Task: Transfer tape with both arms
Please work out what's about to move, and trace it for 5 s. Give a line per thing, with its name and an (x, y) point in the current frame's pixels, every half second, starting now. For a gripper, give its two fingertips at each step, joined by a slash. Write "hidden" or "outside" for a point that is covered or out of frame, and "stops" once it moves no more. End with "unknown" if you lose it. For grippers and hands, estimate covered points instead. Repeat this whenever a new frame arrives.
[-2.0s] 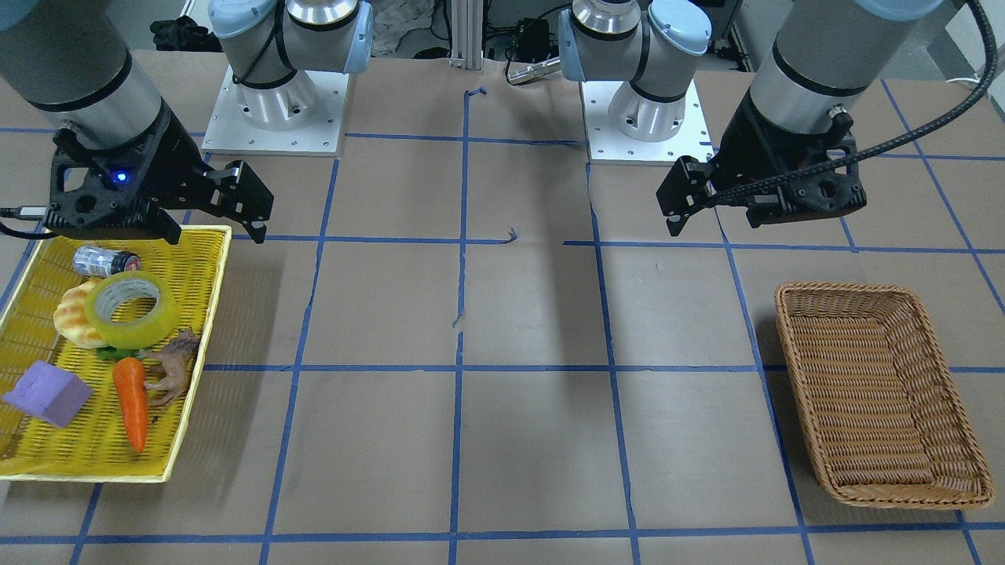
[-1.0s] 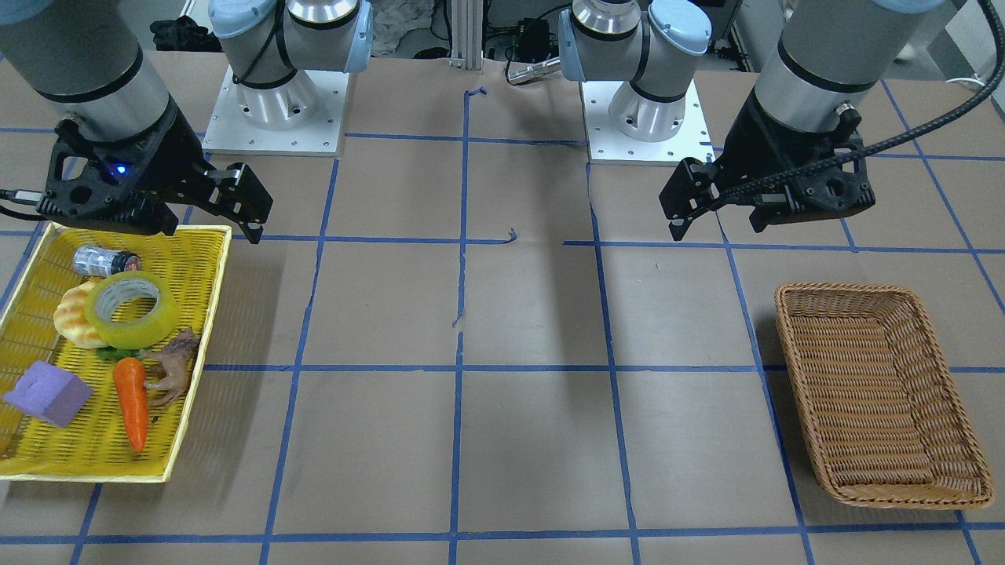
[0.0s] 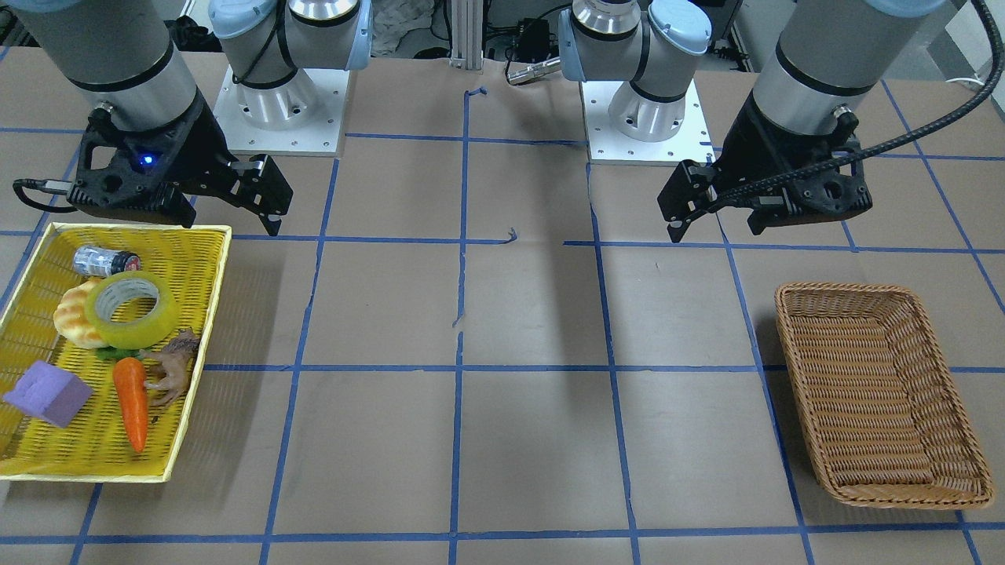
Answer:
yellow tape roll: (132, 309) (132, 309) (132, 309) (132, 309) (132, 309) (132, 309) (132, 309) (131, 309) (130, 308) (157, 311) (223, 318)
robot's right gripper: (274, 229)/(196, 222) (272, 231)/(194, 223) (182, 258)/(107, 236) (117, 276)/(46, 260) (111, 296)/(41, 296) (104, 294)/(41, 295) (113, 301)/(65, 302) (115, 303)/(58, 305) (107, 307)/(89, 308) (98, 303)/(84, 304) (157, 310)/(142, 310)

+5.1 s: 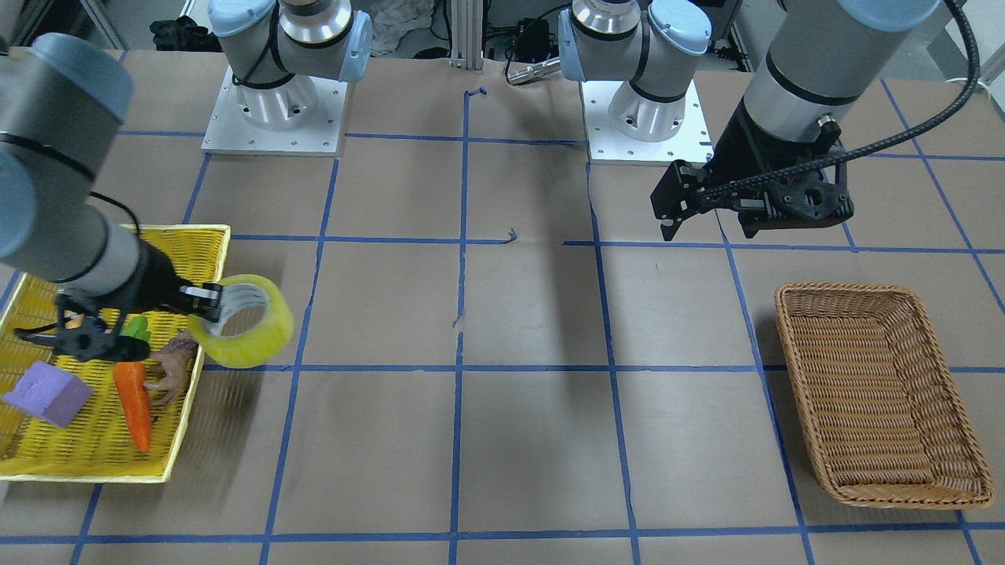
yellow tape roll: (242, 320) (349, 309) (456, 297) (516, 291) (515, 293) (515, 293) (515, 293) (515, 293) (523, 295) (552, 301) (580, 306)
robot's left gripper: (742, 232)/(668, 234) (741, 232)/(667, 235) (740, 232)/(667, 235) (739, 233)/(666, 236) (729, 234)/(657, 237) (636, 239)/(570, 238) (568, 258)/(511, 253) (561, 269)/(508, 264) (565, 294)/(514, 290) (552, 301)/(520, 299) (573, 306)/(561, 304)
robot's right gripper: (216, 314)/(202, 312) (409, 301)/(396, 297) (493, 283)/(481, 279) (499, 279)/(477, 271) (482, 304)/(429, 284) (338, 302)/(275, 285) (247, 274)/(174, 257) (237, 255)/(162, 238) (255, 239)/(180, 229) (257, 232)/(181, 225) (256, 227)/(179, 220)

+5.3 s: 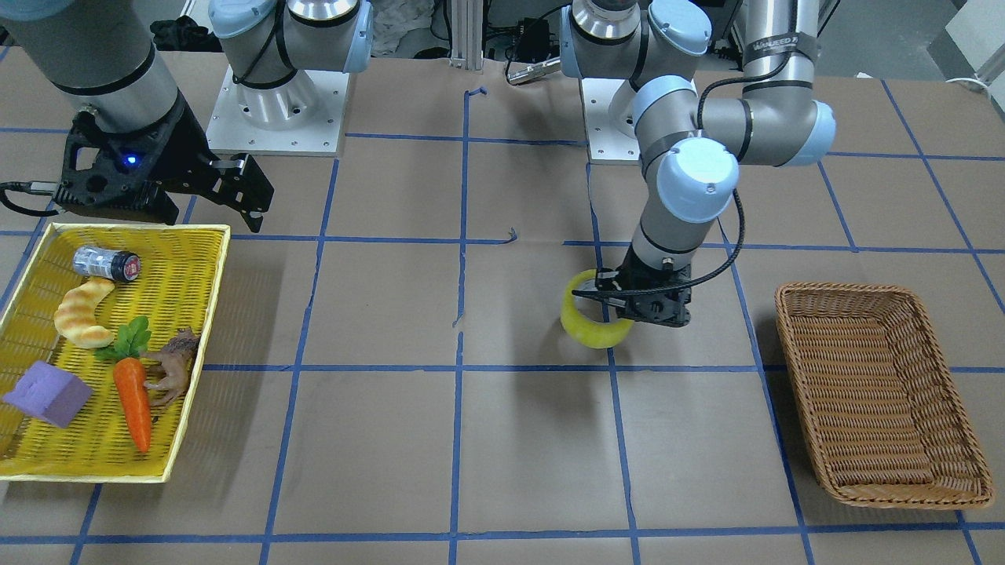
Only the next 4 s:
yellow tape roll: (597, 309) (697, 322) (798, 336) (883, 349) (877, 363) (871, 377) (867, 388) stops
robot's left gripper: (634, 316)/(621, 313) (779, 321)/(764, 317) (893, 320)/(878, 316) (922, 363)/(907, 359) (932, 381)/(887, 371) (931, 361)/(862, 352) (818, 308)/(752, 304) (758, 246)/(690, 242) (752, 229)/(678, 224)

